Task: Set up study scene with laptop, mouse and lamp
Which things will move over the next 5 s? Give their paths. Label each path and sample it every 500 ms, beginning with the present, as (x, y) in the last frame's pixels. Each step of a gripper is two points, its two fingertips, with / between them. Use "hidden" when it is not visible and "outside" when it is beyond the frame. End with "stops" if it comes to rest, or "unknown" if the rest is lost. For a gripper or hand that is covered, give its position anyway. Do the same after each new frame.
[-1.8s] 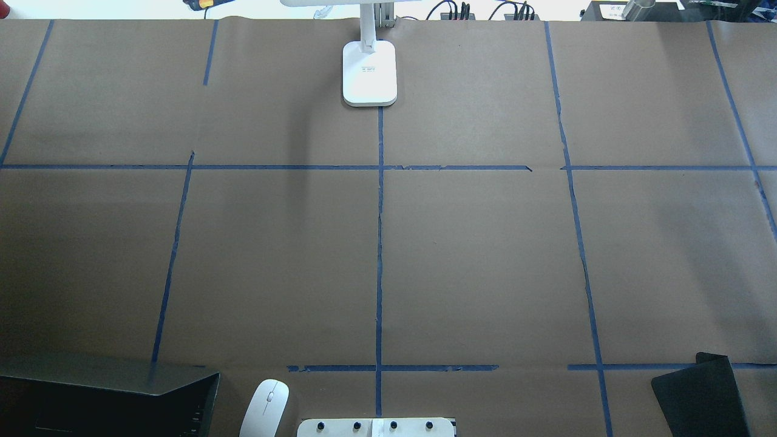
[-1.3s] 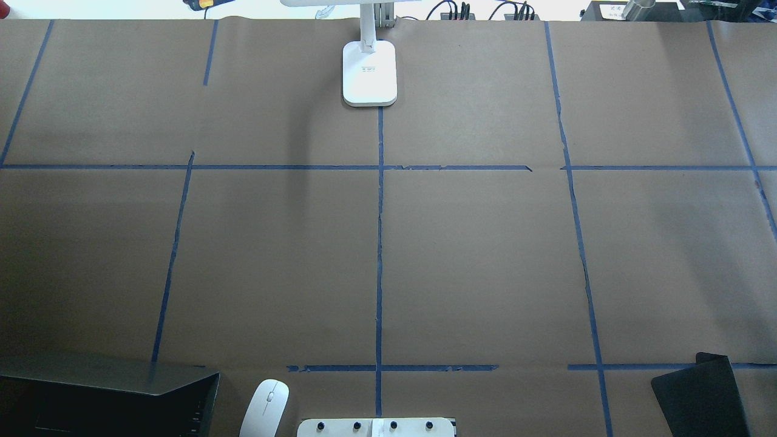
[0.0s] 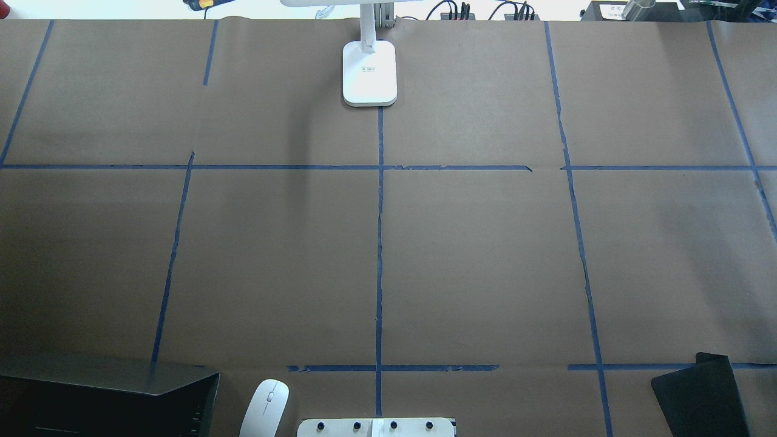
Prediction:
grey open laptop: (104, 403) (104, 403) (104, 403) (104, 403) (104, 403) (104, 403) (104, 403) (104, 403) (104, 403) (116, 366) (129, 328)
robot's left gripper: outside outside outside/(42, 295) outside/(39, 317) outside/(45, 326) (6, 410)/(62, 349) (21, 407)/(73, 346) (36, 406)/(83, 347) (55, 392)/(86, 350) (70, 330)/(72, 326) (60, 270)/(62, 266)

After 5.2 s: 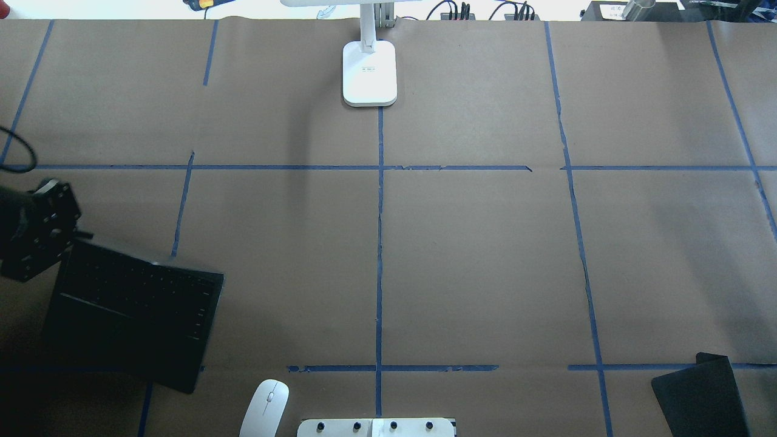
grey open laptop: (134, 313) (200, 276) (266, 238) (332, 201) (350, 201) (350, 200) (350, 194) (348, 187) (344, 179) (340, 171) (339, 169)
robot's left gripper: (85, 242)/(87, 239) (180, 180)/(182, 177) (265, 143)/(265, 140) (334, 141)/(334, 137) (353, 146)/(353, 143) (350, 145)/(350, 142) (353, 141)/(353, 138) (348, 130)/(348, 127) (344, 121)/(344, 118) (341, 124)/(342, 103) (344, 141)/(353, 90)

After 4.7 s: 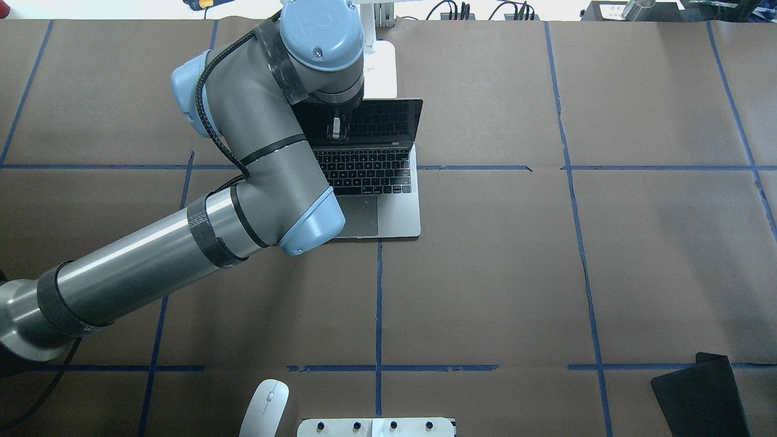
black mouse pad: (702, 402) (702, 402) (702, 402) (702, 402) (702, 402) (702, 402) (702, 402) (689, 401) (629, 370) (558, 303) (518, 253)
robot's left gripper: (343, 130)/(346, 96) (337, 148)/(349, 97) (322, 168)/(339, 115) (303, 194)/(325, 141) (289, 238)/(320, 188) (288, 265)/(325, 220) (291, 277)/(331, 231) (290, 277)/(330, 231) (288, 276)/(328, 230) (284, 275)/(324, 228) (274, 277)/(315, 230)
robot's right gripper: outside outside (772, 215)/outside (720, 253)/(767, 264) (692, 305)/(736, 319) (699, 346)/(742, 359) (703, 364)/(738, 373) (709, 369)/(712, 370) (652, 335)/(653, 335) (579, 258)/(580, 259) (521, 181)/(522, 181)

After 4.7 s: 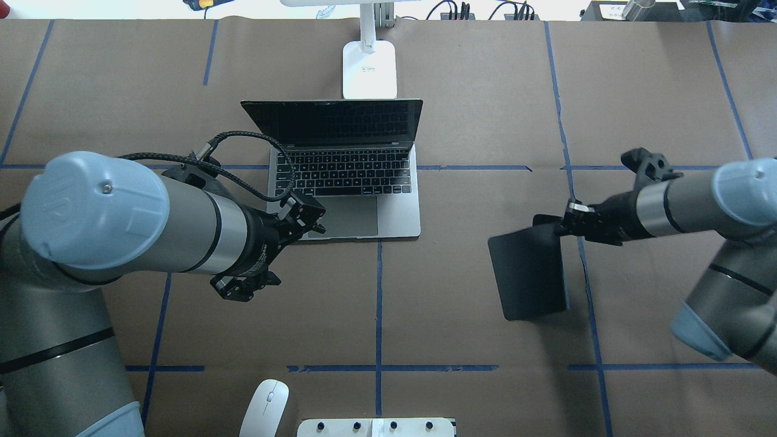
black mouse pad: (529, 271) (511, 242) (493, 213) (475, 184) stops
robot's left gripper: (279, 276)/(319, 229) (273, 277)/(313, 230) (266, 281)/(308, 236) (224, 305)/(276, 279) (196, 350)/(252, 348) (209, 397)/(264, 406) (225, 404)/(275, 421) (232, 407)/(279, 426) (237, 409)/(283, 428) (238, 409)/(284, 428) (249, 409)/(293, 427)
robot's right gripper: (554, 228)/(555, 228) (509, 161)/(509, 161) (499, 147)/(502, 149) (501, 142)/(526, 160) (518, 138)/(551, 162) (532, 139)/(565, 164) (543, 138)/(575, 165) (569, 128)/(601, 155) (575, 128)/(608, 156) stops

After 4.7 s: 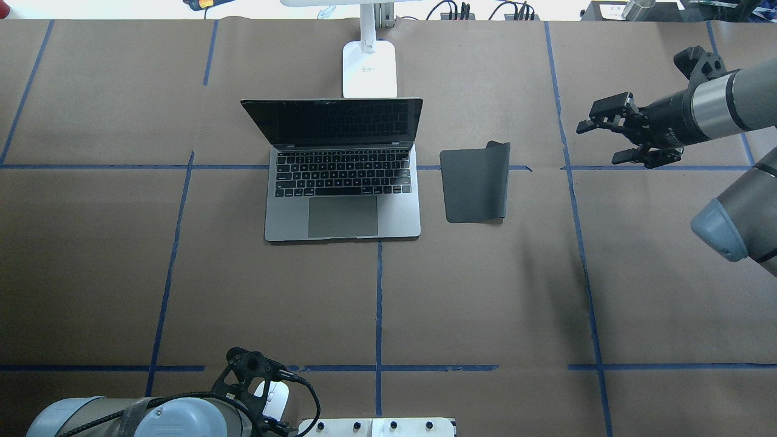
white computer mouse: (265, 410) (269, 403) (274, 396) (292, 380) (340, 344) (387, 309) (435, 265) (484, 213) (497, 191) (490, 171) (483, 169)
robot's left gripper: (240, 409)/(286, 428) (254, 409)/(292, 425) (256, 405)/(287, 416) (271, 379)/(302, 390) (314, 344)/(347, 353) (372, 302)/(405, 309) (434, 253)/(467, 255) (468, 212)/(499, 212) (483, 188)/(512, 187) (475, 169)/(504, 167) (464, 164)/(492, 161)
robot's right gripper: (578, 131)/(611, 159) (578, 131)/(611, 159) (578, 131)/(611, 159) (582, 131)/(615, 159) (626, 127)/(658, 155) (665, 131)/(698, 157) (675, 137)/(708, 162) (676, 141)/(709, 166) (674, 144)/(707, 169) (669, 148)/(703, 173) (668, 149)/(702, 173)

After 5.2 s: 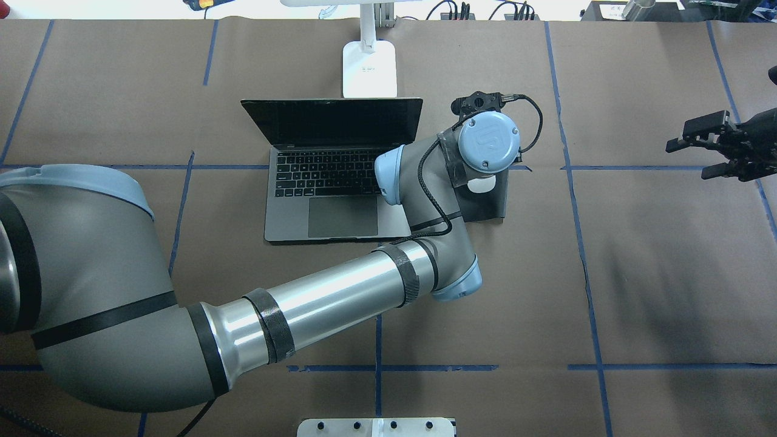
robot's left gripper: (465, 167)/(493, 164) (469, 170)/(497, 167) (470, 177)/(500, 174) (471, 175)/(512, 171) (496, 165)/(544, 159) (488, 173)/(540, 168) (421, 176)/(474, 176) (303, 160)/(352, 166) (162, 115)/(207, 129) outside/(30, 105) outside
robot's right gripper: (668, 149)/(701, 174) (667, 150)/(700, 174) (667, 151)/(701, 175) (668, 152)/(701, 176) (672, 149)/(705, 174) (698, 139)/(731, 164) (744, 151)/outside outside outside outside outside

